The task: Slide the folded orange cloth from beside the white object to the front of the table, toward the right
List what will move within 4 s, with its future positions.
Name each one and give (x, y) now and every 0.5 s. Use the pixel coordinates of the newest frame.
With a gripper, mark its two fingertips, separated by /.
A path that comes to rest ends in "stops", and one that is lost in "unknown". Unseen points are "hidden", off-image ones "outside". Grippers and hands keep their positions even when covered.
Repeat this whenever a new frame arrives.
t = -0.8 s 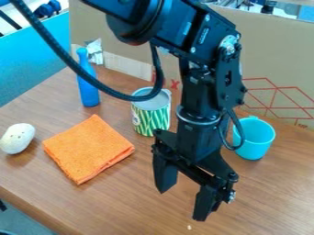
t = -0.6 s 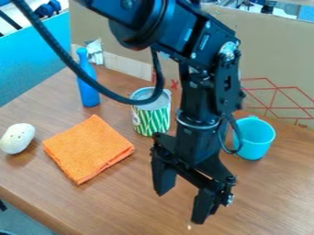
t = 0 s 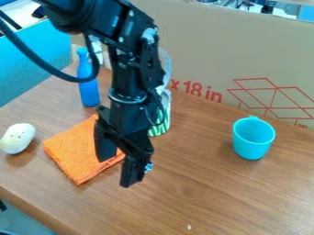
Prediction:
folded orange cloth: (88, 148) (88, 148) (88, 148) (87, 149) (121, 163) (166, 178) (199, 188) (196, 197) (181, 207)
black robot gripper: (104, 159)/(126, 185) (83, 141)/(102, 162) (80, 139)/(99, 157) (81, 144)/(99, 161) (114, 158)/(135, 177) (158, 174)/(182, 194) (190, 186)/(219, 205) (184, 190)/(216, 209) (165, 191)/(198, 214)

